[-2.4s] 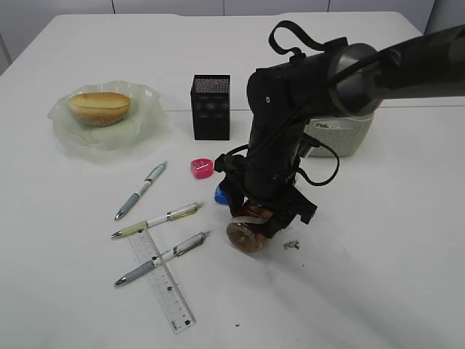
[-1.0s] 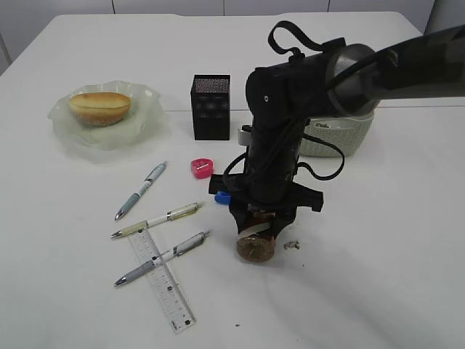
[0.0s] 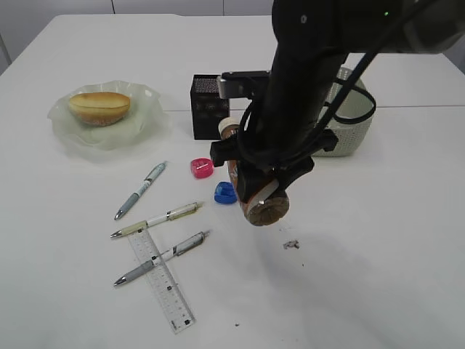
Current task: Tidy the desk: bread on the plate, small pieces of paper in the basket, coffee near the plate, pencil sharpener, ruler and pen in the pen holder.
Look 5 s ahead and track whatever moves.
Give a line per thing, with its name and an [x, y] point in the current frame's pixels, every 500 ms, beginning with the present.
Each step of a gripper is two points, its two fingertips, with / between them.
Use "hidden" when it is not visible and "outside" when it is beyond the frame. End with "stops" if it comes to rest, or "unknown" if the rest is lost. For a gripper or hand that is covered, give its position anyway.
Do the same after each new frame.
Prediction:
brown Nescafe coffee bottle: [251, 175] [204, 139] [170, 102] [178, 62] [178, 42] [171, 43] [167, 38] [164, 35] [164, 34] [162, 37] [161, 38]
robot's right gripper: [243, 196]/[268, 191] [220, 178]/[243, 170] [156, 139]/[180, 131] [163, 103]/[187, 101] [166, 77]/[189, 79] [159, 80]/[182, 82] [156, 73]/[179, 75] [152, 69]/[175, 73] [151, 65]/[175, 70] [149, 65]/[176, 71] [139, 54]/[177, 67]

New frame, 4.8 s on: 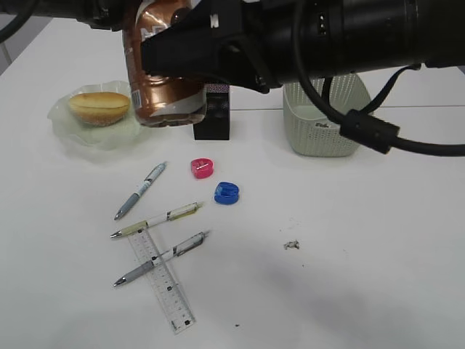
brown Nescafe coffee bottle: [161, 39] [162, 38] [163, 42] [158, 47] [137, 63] [115, 79] [43, 125] [19, 102] [30, 100] [36, 106] [51, 129]
robot's left gripper: outside outside outside outside [191, 7]/outside [141, 49]/[150, 46] [70, 110]/[83, 114] [15, 90]/[33, 91] [39, 68]/[55, 67] [28, 71]/[43, 70] [51, 108]/[65, 107]
robot's right gripper: [140, 58]/[178, 69] [139, 44]/[178, 60] [137, 41]/[179, 66] [156, 38]/[188, 62] [225, 30]/[241, 55] [255, 103]/[270, 108] [268, 130]/[285, 134] [286, 136]/[305, 135] [306, 159]/[325, 152] [311, 149]/[331, 139] [311, 147]/[332, 136]

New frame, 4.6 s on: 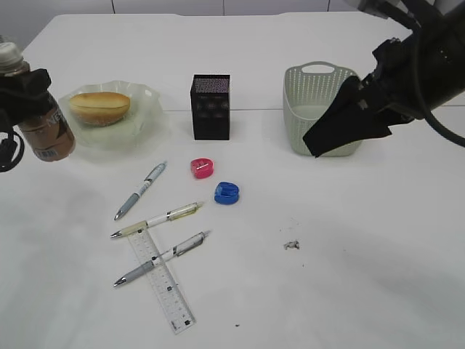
brown Nescafe coffee bottle: [36, 107] [54, 131] [67, 138] [70, 143] [77, 147] stops
robot's left gripper: [33, 76]/[48, 76] [57, 113]/[70, 112] [67, 113]/[80, 113] [71, 119]/[84, 119] [78, 122]/[95, 123] [76, 122]/[102, 126] [69, 102]/[97, 107] [44, 79]/[76, 85] outside/[11, 68] outside outside
robot's right gripper: [310, 148]/[331, 138] [311, 146]/[332, 135] [310, 140]/[332, 129] [310, 139]/[331, 127] [310, 139]/[331, 127] [310, 139]/[331, 127] [310, 139]/[331, 127] [311, 142]/[331, 130] [317, 168]/[334, 156] [322, 170]/[344, 164] [330, 137]/[366, 146]

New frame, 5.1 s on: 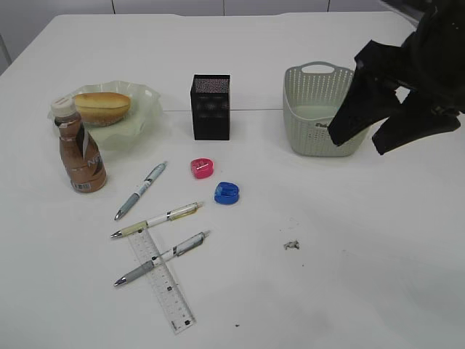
robot's right gripper: [334, 138]/[370, 146] [332, 134]/[372, 134] [253, 126]/[293, 130] [208, 134]/[244, 138] [209, 152]/[244, 154] [211, 179]/[245, 182] [207, 178]/[239, 183] [205, 169]/[237, 174] [208, 169]/[238, 174] [208, 182]/[237, 187] [210, 190]/[239, 194]

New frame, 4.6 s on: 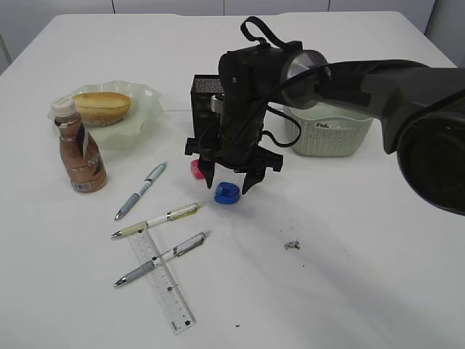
blue pencil sharpener: [227, 193] [227, 193] [227, 193] [230, 192] [234, 192] [236, 192] [239, 191] [240, 189] [234, 162] [224, 125] hidden
robot's right gripper: [208, 185]/[238, 189] [210, 190]/[239, 194] [212, 194]/[241, 198] [216, 193]/[245, 197] [218, 194]/[247, 197] [219, 197]/[248, 199] [224, 193]/[250, 194] [227, 192]/[248, 193] [220, 164]/[241, 162] [205, 149]/[226, 142] [197, 38]/[221, 30]

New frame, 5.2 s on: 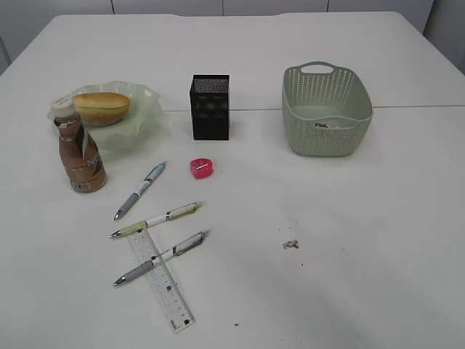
blue pencil sharpener: hidden hidden hidden hidden [219, 31] [216, 37] [214, 44] [213, 49] [214, 52] [212, 54] [210, 55]
robot's right gripper: outside outside outside outside [207, 36]/[224, 32] [204, 48]/[221, 44] [202, 54]/[219, 50] [202, 54]/[218, 50] [202, 58]/[221, 54] [199, 60]/[217, 56] [198, 60]/[217, 57]

